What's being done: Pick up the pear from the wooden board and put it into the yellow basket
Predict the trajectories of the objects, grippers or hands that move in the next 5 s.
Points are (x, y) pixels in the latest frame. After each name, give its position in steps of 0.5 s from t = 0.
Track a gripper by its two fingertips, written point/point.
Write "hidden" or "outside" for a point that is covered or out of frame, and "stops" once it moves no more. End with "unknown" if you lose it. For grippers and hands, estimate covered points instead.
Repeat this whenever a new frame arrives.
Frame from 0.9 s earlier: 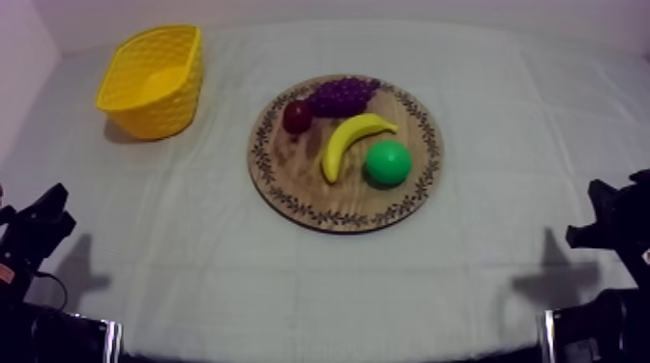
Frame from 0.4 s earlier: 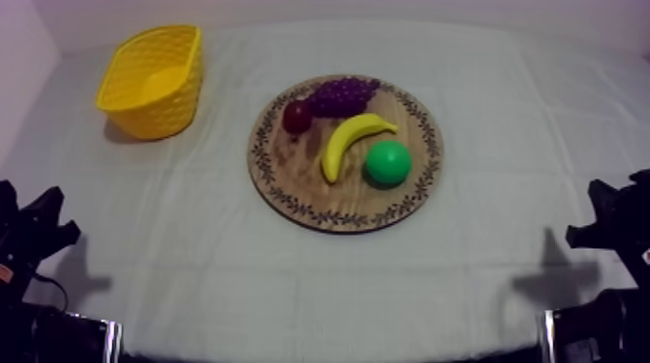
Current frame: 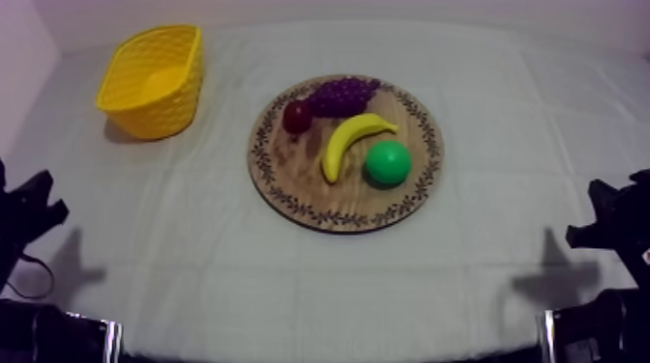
robot's left gripper: (48, 178)/(48, 178) (9, 62)/(9, 62) outside outside outside (344, 77)/(344, 77) (352, 123)/(358, 126) (313, 121)/(385, 151) (325, 130)/(394, 161) (346, 150)/(409, 179) (355, 167)/(413, 195)

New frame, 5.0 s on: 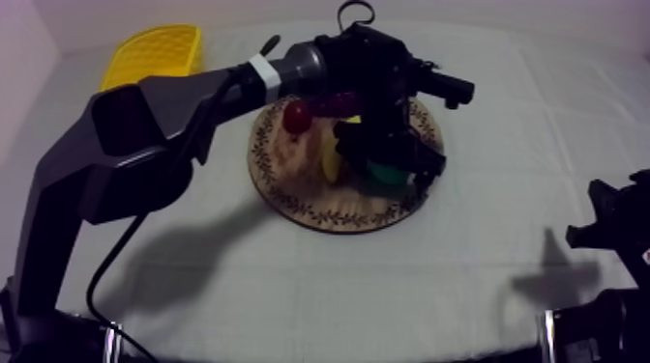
green ball: (388, 163) (389, 160) (368, 106) (270, 36) (183, 23) (154, 49) (153, 73) (151, 97) stops
robot's left gripper: (355, 167)/(413, 195) (364, 167)/(404, 185) (346, 124)/(389, 138) (249, 45)/(293, 43) (154, 56)/(193, 47) (143, 85)/(182, 75) (132, 67)/(166, 57) (82, 48)/(98, 41) (35, 115)/(45, 111) (56, 193)/(64, 192) (50, 192)/(51, 192)

